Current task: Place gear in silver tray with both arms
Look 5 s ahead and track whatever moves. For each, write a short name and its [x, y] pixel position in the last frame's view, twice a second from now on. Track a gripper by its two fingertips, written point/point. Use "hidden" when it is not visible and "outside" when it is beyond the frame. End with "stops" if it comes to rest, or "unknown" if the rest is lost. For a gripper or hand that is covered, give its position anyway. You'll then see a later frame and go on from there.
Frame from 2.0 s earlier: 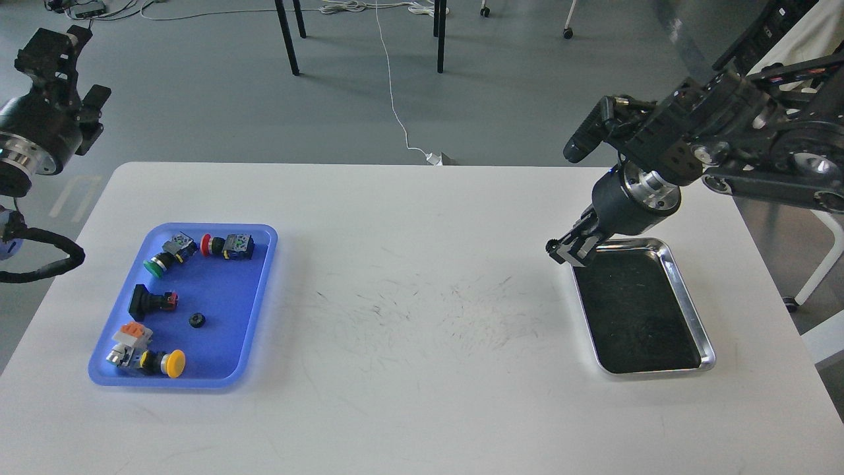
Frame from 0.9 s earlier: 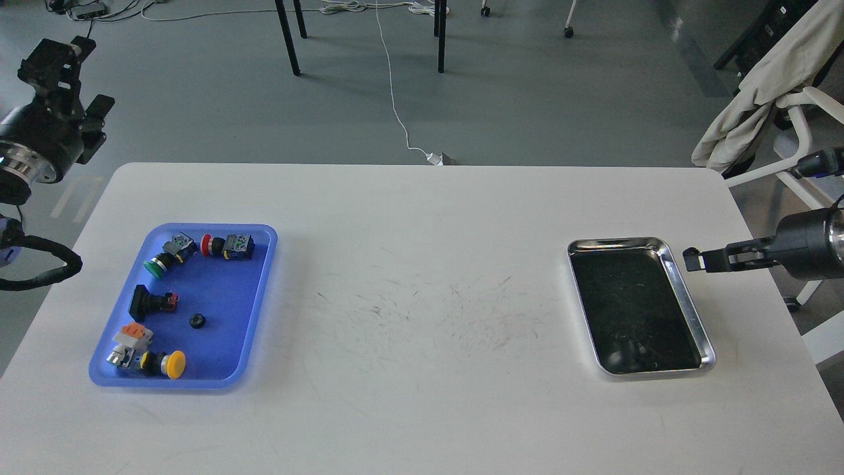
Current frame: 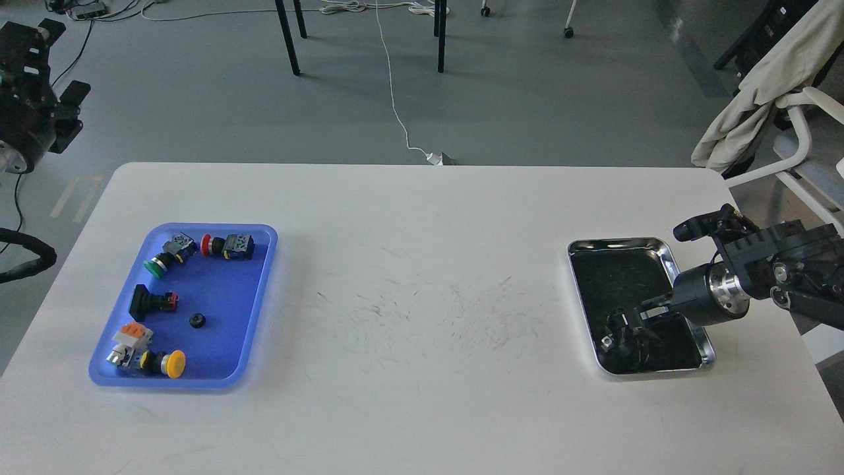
robot's left gripper: [49, 27]/[77, 83] [48, 27]/[76, 83] [55, 33]/[80, 88] [57, 56]/[82, 110] [44, 60]/[72, 116] outside/[57, 61] outside outside/[117, 30] outside/[109, 34] outside/[110, 30] outside/[108, 27]
robot's right gripper: [619, 319]/[625, 317] [622, 326]/[642, 319] [647, 251]/[682, 247] [782, 42]/[797, 80] outside outside outside/[742, 51] [756, 77]/[725, 141] [784, 82]/[775, 140] [779, 62]/[784, 123] outside/[791, 63]

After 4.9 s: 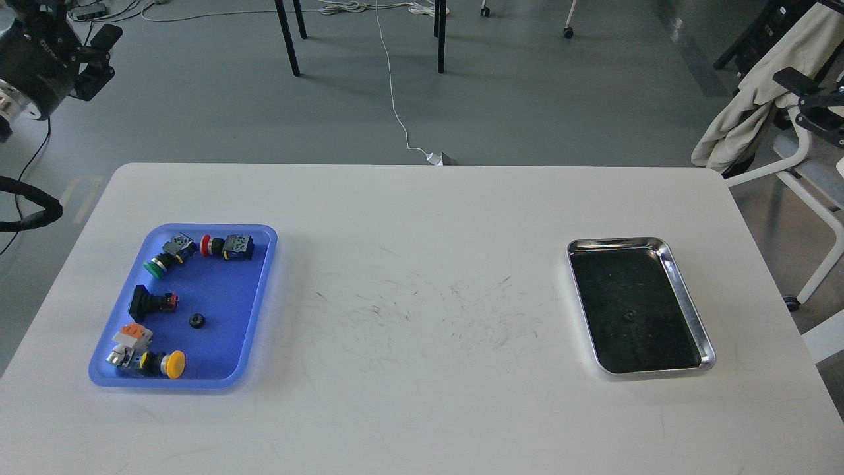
robot's left gripper: outside/[109, 26] outside/[109, 44] outside/[115, 45] outside/[115, 47] [82, 7]/[115, 66] [69, 60]/[90, 116] [96, 103]/[81, 142] [102, 78]/[83, 112] [145, 155]/[105, 155] [172, 182]/[129, 163] [214, 289]/[183, 246]
robot's right gripper: outside/[781, 67] outside outside outside/[723, 2] [720, 33]/[672, 91] [712, 51]/[665, 106] [705, 63]/[662, 118] [709, 67]/[667, 122] [713, 66]/[671, 121] stops

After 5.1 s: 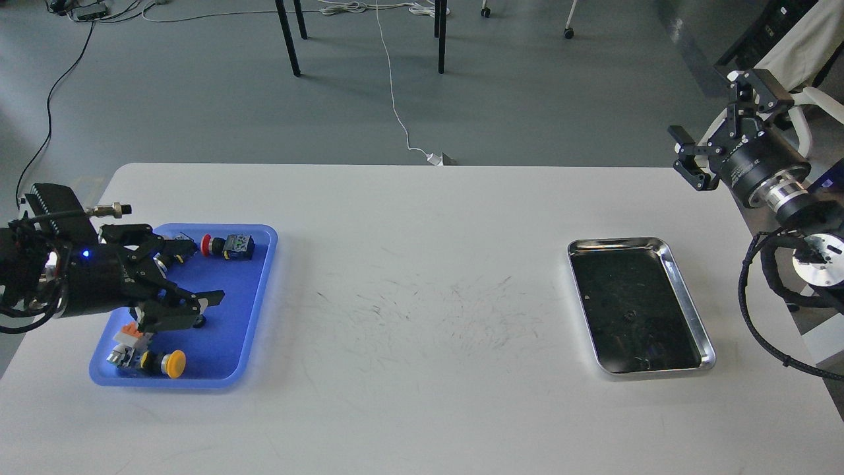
small black gear: [196, 321] [196, 321] [196, 321] [196, 321] [196, 321] [196, 321] [196, 321] [196, 321] [199, 321] [200, 323] [248, 267]
robot's left gripper: [221, 295]/[191, 251] [220, 313]/[191, 272] [200, 317]/[170, 285] [204, 316]/[175, 286] [217, 338]/[191, 310] [220, 333]/[197, 310] [211, 328]/[190, 308] [210, 327]/[192, 310] [210, 327]/[199, 316] [203, 324]/[200, 320] [190, 279]/[187, 277]
robot's right gripper: [714, 68]/[674, 123] [718, 68]/[677, 123] [716, 69]/[677, 124] [711, 72]/[674, 127] [707, 75]/[670, 130] [705, 80]/[669, 134] [701, 82]/[666, 136] [699, 82]/[665, 136] [699, 85]/[665, 138] stops

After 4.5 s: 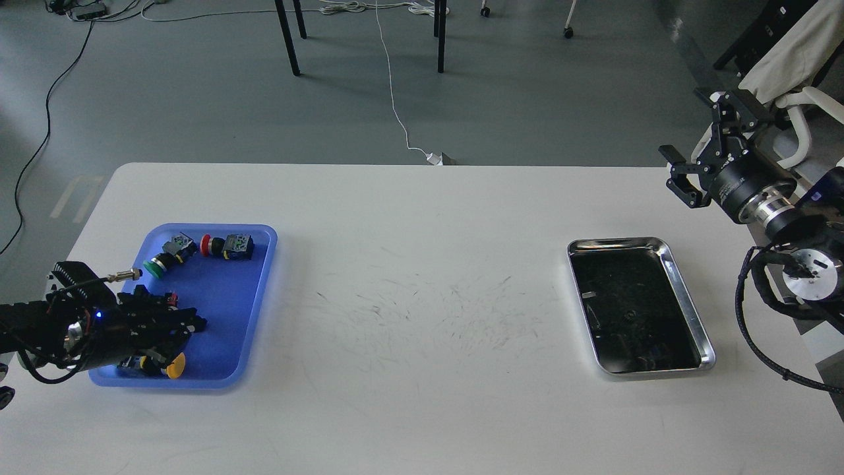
small black gear: [200, 323] [252, 261] [304, 199] [399, 238] [481, 322] [527, 345] [535, 341] [523, 334] [522, 337] [521, 339] [520, 347]
robot's left gripper: [202, 323]/[198, 319] [192, 268]/[189, 265] [263, 155]/[260, 153] [419, 240]/[417, 237] [488, 323]/[486, 319] [530, 339]/[527, 335] [540, 341]/[536, 336] [524, 333]/[518, 327] [525, 336]/[515, 327] [526, 339]/[514, 327] [551, 292]/[527, 278]
robot's right gripper: [698, 90]/[664, 143] [698, 90]/[664, 143] [698, 87]/[665, 140] [699, 82]/[668, 135] [726, 55]/[687, 111] [741, 47]/[698, 103] [747, 46]/[703, 102] [748, 48]/[704, 104] [745, 51]/[702, 107] [745, 53]/[702, 109] [744, 62]/[706, 118]

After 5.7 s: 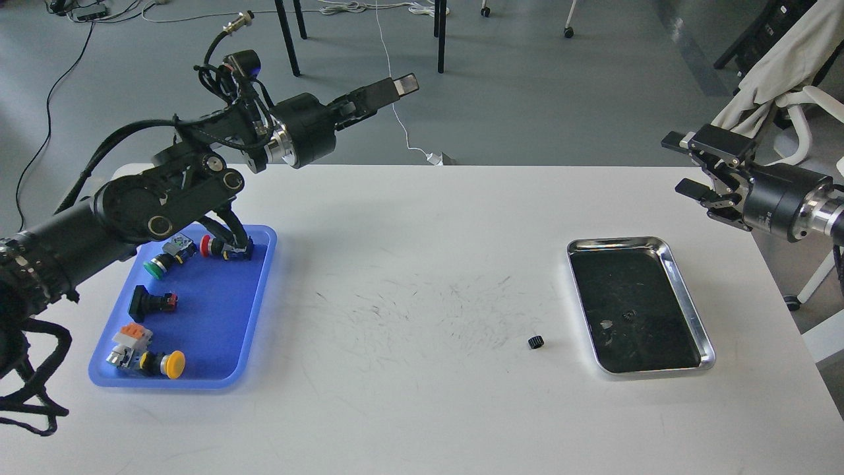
robot's left gripper: [412, 80]/[388, 95] [321, 34]/[304, 61] [280, 19]/[264, 49] [261, 10]/[247, 42] [255, 8]/[241, 40] [252, 7]/[238, 38] [249, 13]/[234, 44] [232, 12]/[219, 45] [229, 21]/[215, 53] stops
robot's right gripper: [667, 137]/[679, 180] [632, 188]/[670, 196] [599, 169]/[631, 182] [575, 257]/[606, 235] [562, 268]/[591, 236] [531, 306]/[551, 263] [545, 342]/[558, 295] [531, 350]/[541, 310] [542, 362]/[551, 322] [545, 362]/[552, 332] [533, 364]/[538, 338]

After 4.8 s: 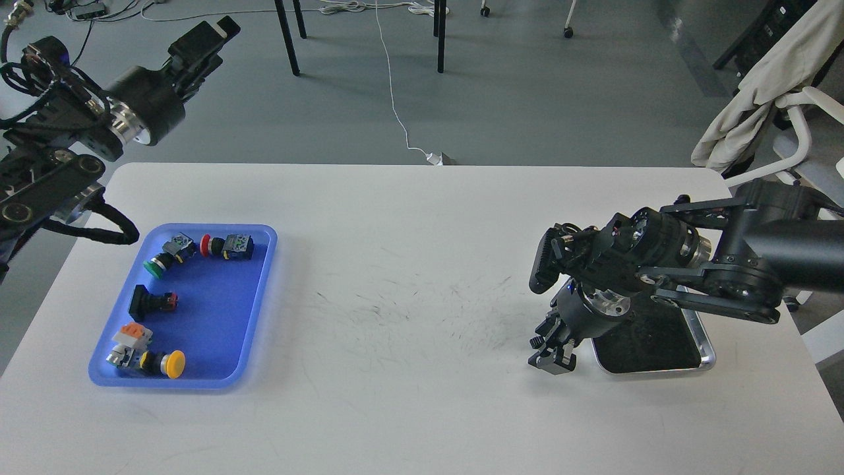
small black gear: [537, 342] [529, 346] [522, 348] [522, 348] [522, 348] [522, 348] [522, 348] [522, 348] [524, 345] [536, 314] [566, 236]
robot's left gripper: [227, 23]/[214, 55] [227, 25]/[214, 57] [224, 24]/[211, 57] [220, 22]/[208, 56] [220, 27]/[208, 60] [217, 30]/[205, 63] [217, 35]/[205, 68] [215, 35]/[203, 68] [215, 39]/[203, 72] [216, 48]/[205, 81] [222, 64]/[209, 95]
robot's right gripper: [537, 363]/[543, 336] [532, 363]/[537, 339] [529, 365]/[533, 344] [517, 358]/[520, 340] [519, 353]/[523, 333] [525, 365]/[529, 342] [525, 358]/[528, 341] [525, 356]/[526, 345] [527, 351]/[528, 350] [538, 320]/[538, 320] [580, 230]/[580, 230]

